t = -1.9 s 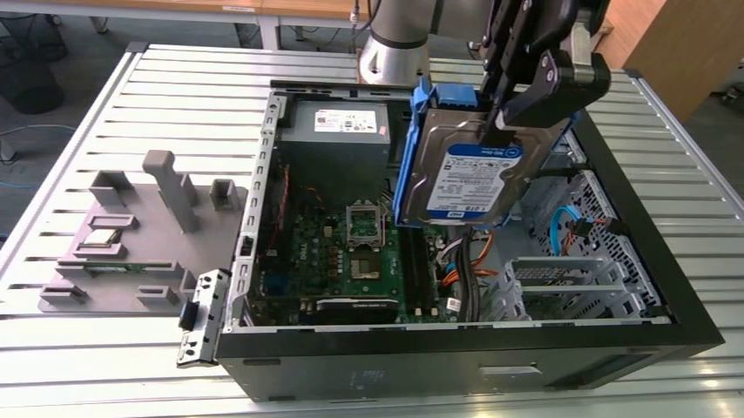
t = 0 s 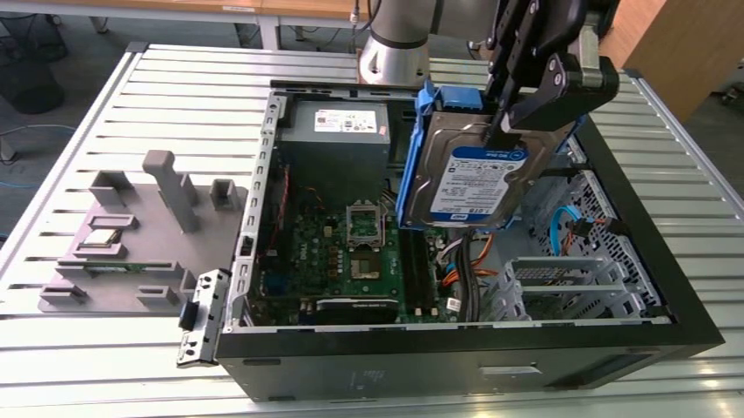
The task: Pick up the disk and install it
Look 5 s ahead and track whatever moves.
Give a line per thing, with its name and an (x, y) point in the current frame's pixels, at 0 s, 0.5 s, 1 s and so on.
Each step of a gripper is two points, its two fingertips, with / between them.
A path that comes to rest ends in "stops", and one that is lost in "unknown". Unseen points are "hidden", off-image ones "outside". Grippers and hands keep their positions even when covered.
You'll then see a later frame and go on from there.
hard drive in blue caddy: (480, 164) (482, 164) (483, 164) (485, 164) (487, 164) (492, 164) (498, 163) (502, 163) stops
gripper: (484, 120)/(490, 145) (487, 120)/(493, 144) (488, 120)/(494, 144) (490, 120)/(497, 144) (491, 120)/(498, 144) (497, 120)/(504, 144) (504, 120)/(511, 144) (507, 120)/(514, 144) stops

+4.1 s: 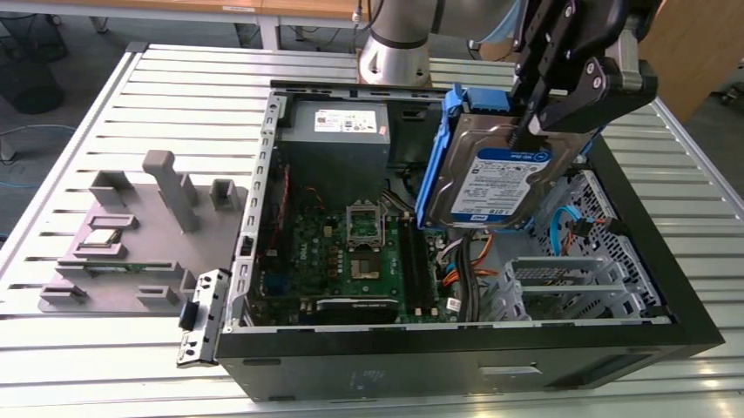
hard drive in blue caddy: (505, 164) (505, 165) (506, 167) (507, 168) (507, 169) (507, 170) (508, 171) (508, 173) stops
gripper: (508, 120)/(515, 145) (509, 121)/(517, 146) (510, 124)/(518, 148) (511, 125)/(518, 149) (511, 126)/(519, 151) (511, 127)/(519, 152) (512, 128)/(520, 154) (512, 129)/(520, 154) stops

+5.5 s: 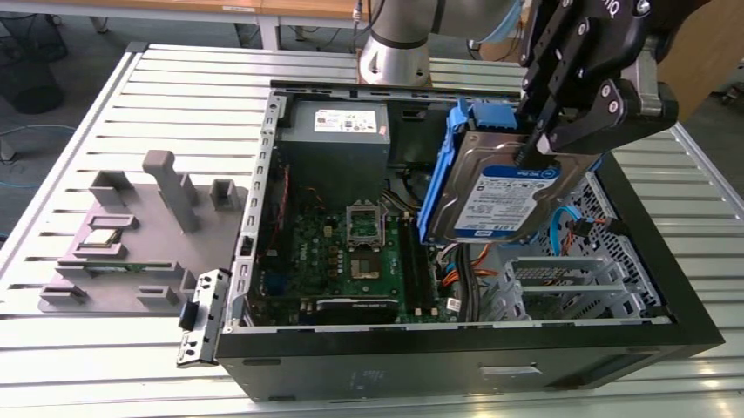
hard drive in blue caddy: (510, 180) (511, 181) (512, 181) (513, 182) (516, 184) (521, 186) (525, 188) (530, 190) (539, 191) (551, 193) (558, 198)
gripper: (515, 136)/(523, 162) (516, 138)/(524, 164) (516, 138)/(524, 164) (517, 139)/(525, 165) (519, 144)/(527, 171) (520, 147)/(529, 175) (523, 148)/(532, 175) (534, 148)/(544, 175) (551, 147)/(561, 175) (564, 148)/(574, 175) (571, 154)/(583, 182)

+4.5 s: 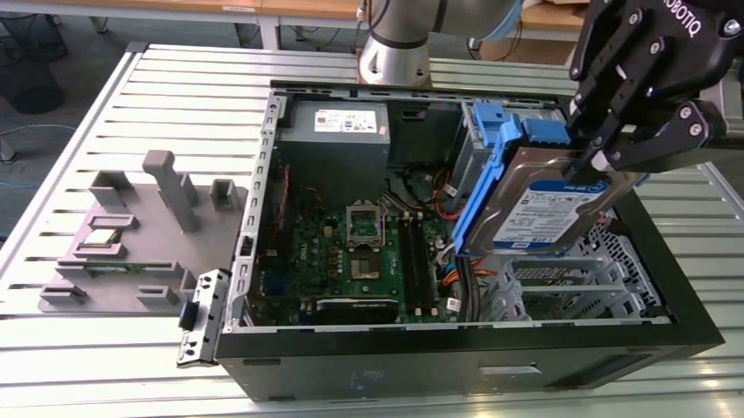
hard drive in blue caddy: (551, 193) (558, 198) (565, 205) (575, 208) (587, 211) (597, 212) (606, 214) (616, 216) (624, 217) stops
gripper: (564, 148)/(574, 175) (571, 154)/(583, 182) (578, 161)/(590, 190) (588, 164)/(600, 193) (606, 165)/(620, 194) (622, 166)/(637, 195) (637, 167)/(652, 195) (646, 168)/(661, 197) (648, 171)/(663, 199) stops

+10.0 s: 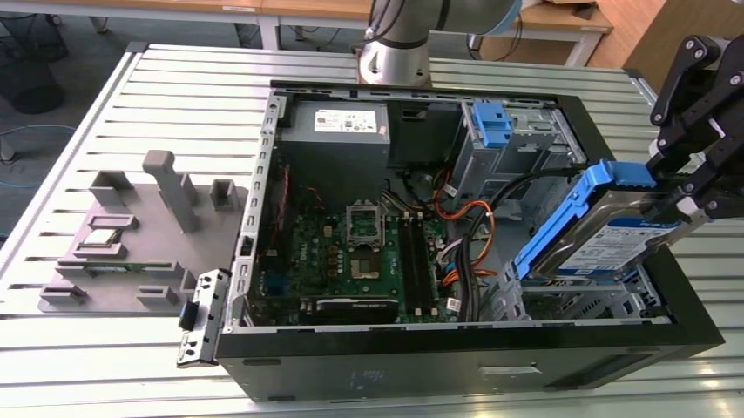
hard drive in blue caddy: (620, 229) (618, 230) (616, 232) (613, 236) (608, 241) (601, 247) (595, 254) (589, 260) (584, 265) (581, 269) (579, 271)
gripper: (644, 183)/(659, 211) (642, 185)/(656, 213) (641, 186)/(655, 214) (637, 190)/(651, 218) (631, 198)/(644, 225) (623, 206)/(635, 233) (617, 213)/(629, 240) (612, 219)/(623, 246) (606, 226)/(617, 252) (602, 232)/(612, 257) (601, 232)/(612, 258)

